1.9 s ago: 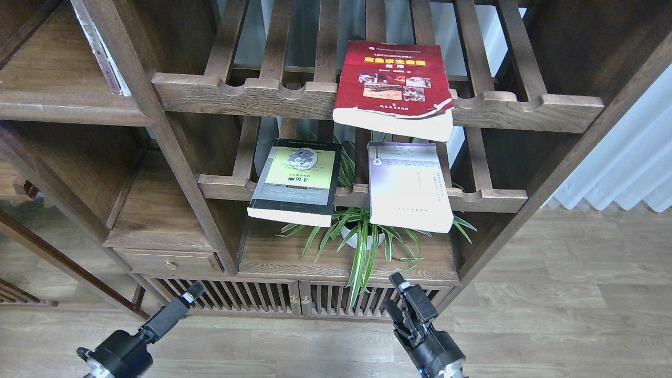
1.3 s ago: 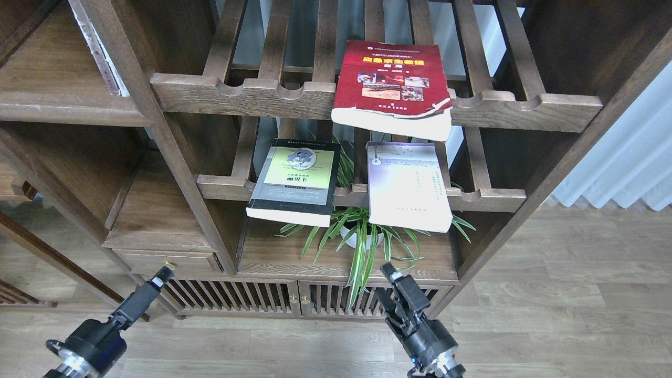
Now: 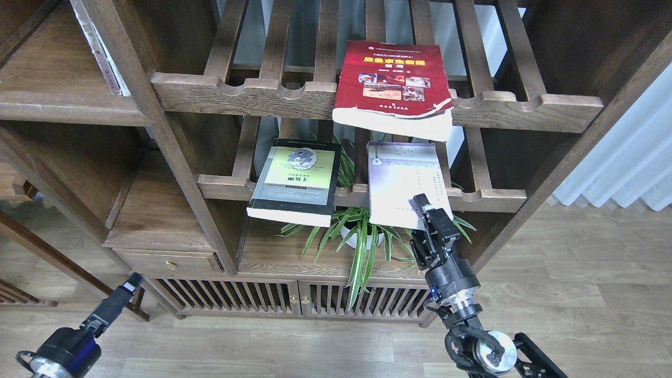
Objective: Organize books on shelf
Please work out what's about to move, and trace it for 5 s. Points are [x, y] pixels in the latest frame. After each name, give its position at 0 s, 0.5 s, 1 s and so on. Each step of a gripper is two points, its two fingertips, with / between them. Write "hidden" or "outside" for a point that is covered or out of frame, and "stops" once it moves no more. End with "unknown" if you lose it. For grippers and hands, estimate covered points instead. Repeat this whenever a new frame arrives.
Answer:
white and lavender book: [408, 187] [408, 194] [400, 227] [375, 279] [325, 330] [314, 338] [308, 340] [303, 342] [249, 328] [91, 245] [16, 131]
robot's left gripper: [119, 268]/[157, 298] [117, 270]/[155, 300] [134, 289]/[170, 319] [175, 309]/[210, 337] [224, 310]/[261, 336] [277, 314]/[305, 334] [293, 322]/[294, 323] [277, 333]/[279, 334] [223, 312]/[225, 314] [61, 230]/[64, 232] outside
robot's right gripper: [418, 203]/[406, 206] [419, 208]/[417, 208] [408, 263]/[406, 264] [383, 310]/[381, 311] [338, 349]/[336, 351] [329, 357]/[327, 359] [327, 360]/[325, 362] [331, 361]/[327, 365] [348, 354]/outside [347, 356]/outside [346, 364]/outside

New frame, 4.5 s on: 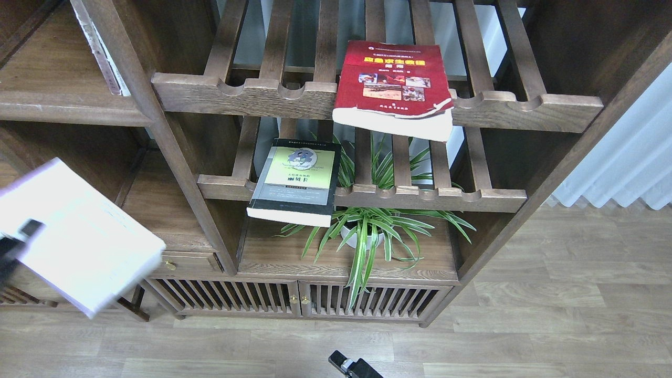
white and lavender book: [76, 237] [11, 121] [8, 15] [8, 4] [58, 10] [70, 37] stops
robot's left gripper: [46, 217]/[49, 219] outside outside outside outside outside outside outside outside/[62, 152] outside/[65, 188] outside/[54, 197]
robot's right gripper: [347, 356]/outside [346, 364]/outside [344, 367]/outside [343, 369]/outside [341, 370]/outside [341, 370]/outside [348, 363]/outside [371, 339]/[336, 365] [395, 290]/[358, 309] [461, 195]/[418, 208] [457, 165]/[409, 188]

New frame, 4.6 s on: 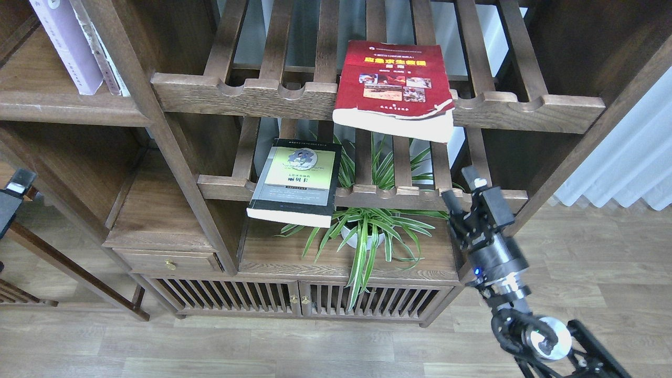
red book: [394, 90] [394, 90] [394, 90] [394, 90] [394, 90] [398, 88] [400, 85] [406, 122] [453, 193] [483, 285] [413, 298]
robot's left gripper: outside/[63, 192] outside/[52, 199] outside/[49, 203] outside/[43, 203] outside/[39, 204] outside/[31, 203] outside/[26, 201] outside/[39, 212] [15, 208]/[71, 235] [84, 232]/[130, 259] [203, 297]/[238, 327]
robot's right gripper: [473, 173]/[430, 187] [459, 161]/[411, 184] [404, 157]/[352, 191] [399, 121]/[343, 159] [403, 92]/[347, 125] [417, 77]/[368, 104] [404, 96]/[403, 97] [415, 151]/[413, 151] [464, 229]/[462, 229] [495, 300]/[493, 301] [409, 306]/[407, 307]

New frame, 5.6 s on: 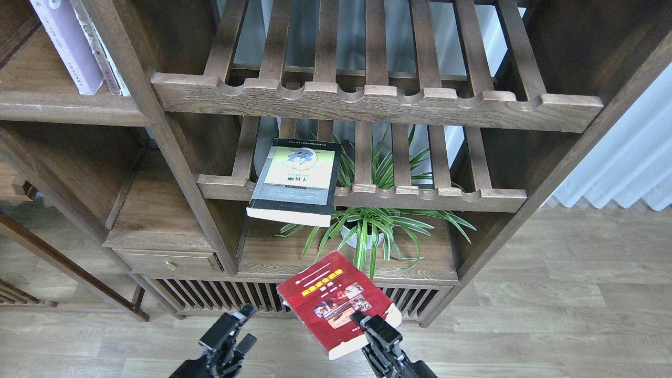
red book: [338, 306] [325, 317] [317, 324] [299, 325] [252, 325] [140, 267] [7, 133] [3, 56] [10, 24] [28, 32] [48, 43]
robot's left gripper: [247, 308]/[282, 335] [276, 302]/[309, 325] [291, 299]/[309, 310] [305, 314]/[307, 315] [268, 317]/[270, 319] [88, 245]/[91, 247] outside outside outside outside outside
robot's right gripper: [351, 317]/[350, 318] [333, 335]/[331, 336] [330, 341]/[329, 343] [329, 346]/[327, 347] [344, 338]/[310, 375] [344, 343]/outside [343, 347]/outside [344, 350]/outside stops

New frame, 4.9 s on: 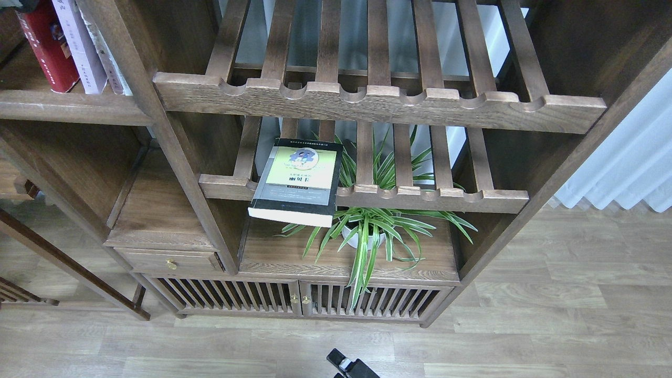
black and green book: [295, 182] [295, 182] [295, 182] [295, 182] [295, 182] [295, 182] [295, 182] [295, 182] [278, 208] [254, 246] [239, 298]
robot's left gripper: outside outside outside/[5, 69] [23, 136]/[82, 174] [49, 220]/[95, 251] [45, 228]/[91, 259] [38, 226]/[87, 255] [38, 224]/[87, 253] [39, 222]/[88, 251] [84, 237]/[130, 262] [163, 270]/[201, 296]
robot's right gripper: [348, 349]/outside [351, 346]/outside [361, 327]/[325, 356] [360, 310]/[324, 339] [358, 250]/[322, 279] [349, 206]/[312, 237] [333, 211]/[300, 245] [328, 196]/[304, 219] [313, 202]/[312, 203] [287, 244]/[286, 245] [265, 322]/[264, 325]

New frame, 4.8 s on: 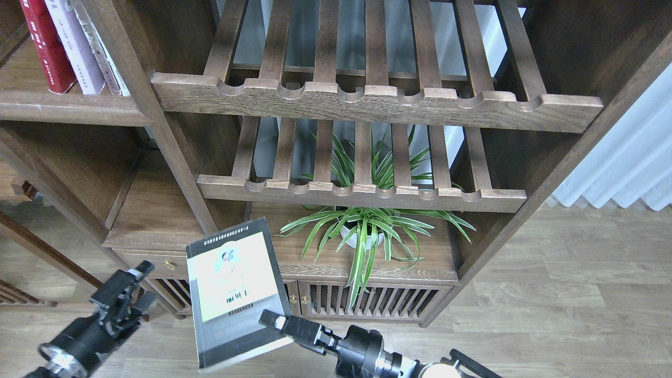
black and green book: [238, 295] [239, 304] [239, 310] [232, 310] [191, 291] [105, 238] hidden hidden hidden hidden [17, 9]
robot's left gripper: [141, 265]/[180, 289] [192, 277]/[224, 301] [226, 275]/[239, 285] [217, 284]/[219, 286] [194, 262]/[198, 265] [49, 164]/[54, 168] outside outside outside outside outside
robot's right gripper: [266, 311]/[265, 313] [264, 326]/[263, 328] [264, 330]/[263, 332] [267, 324]/[266, 326] [285, 298]/[264, 351] [294, 290]/[271, 341] [295, 293]/[272, 344] [297, 296]/[274, 346] [300, 294]/[277, 344] [301, 293]/[277, 343] [304, 290]/[280, 338]

